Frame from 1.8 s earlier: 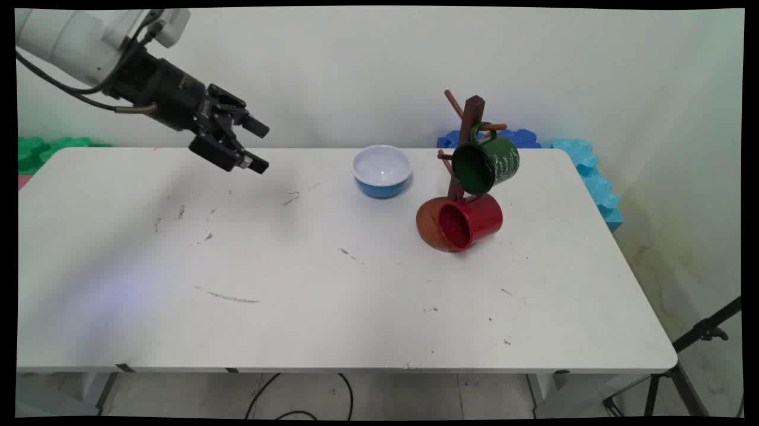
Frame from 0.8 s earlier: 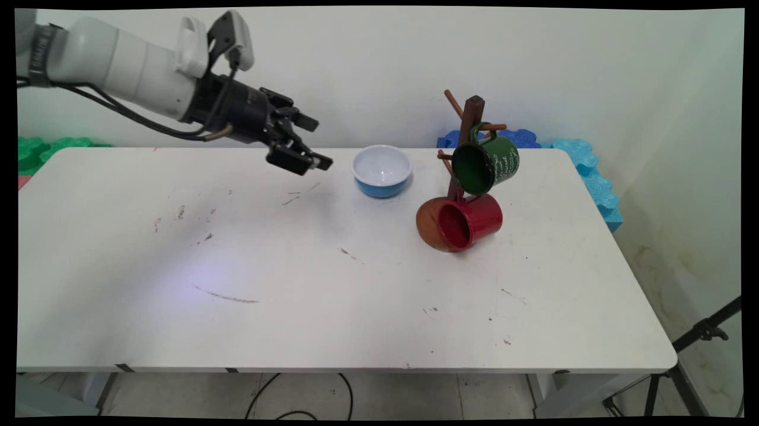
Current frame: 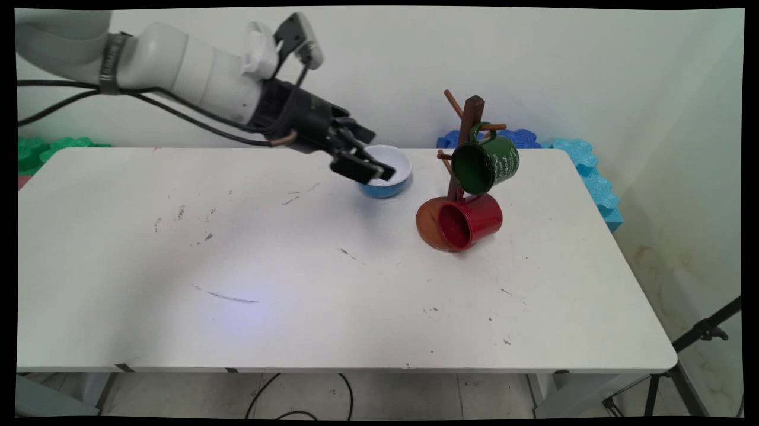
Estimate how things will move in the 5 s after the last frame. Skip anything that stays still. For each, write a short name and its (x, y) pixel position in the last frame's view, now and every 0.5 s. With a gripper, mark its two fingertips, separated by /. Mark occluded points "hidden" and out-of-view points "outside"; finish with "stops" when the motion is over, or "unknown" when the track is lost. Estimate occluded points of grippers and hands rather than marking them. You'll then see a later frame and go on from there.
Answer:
green mug: (486, 162) (486, 162) (486, 162) (486, 162) (486, 162) (486, 162) (486, 162) (496, 162) (500, 160) (510, 157) (525, 154)
robot gripper: (393, 175)/(372, 137) (444, 186)/(418, 149) (489, 192)/(461, 155) (509, 196)/(478, 159) (524, 199)/(487, 161) (532, 198)/(491, 163) (534, 194)/(495, 164) (516, 181)/(503, 171) (512, 176)/(507, 172) (522, 173)/(517, 169) (536, 172)/(531, 168)

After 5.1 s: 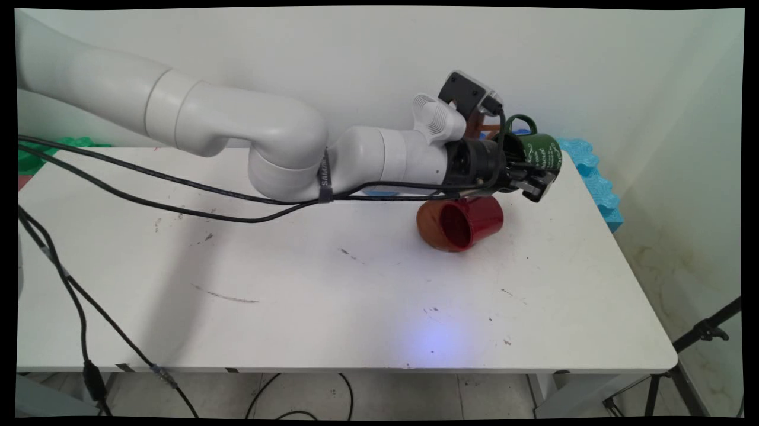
green mug: (529, 154) (534, 153) (531, 155) (498, 151) (462, 168) (395, 196) (373, 214) (351, 231) (342, 247) (349, 258) (354, 263)
robot gripper: (540, 172)/(535, 168) (544, 173)/(539, 168) (540, 181)/(535, 175) (502, 180)/(499, 174) (462, 199)/(460, 193) (392, 227)/(390, 221) (369, 240)/(368, 234) (346, 253)/(346, 247) (335, 266)/(336, 260) (342, 277)/(343, 271) (346, 283)/(348, 276)

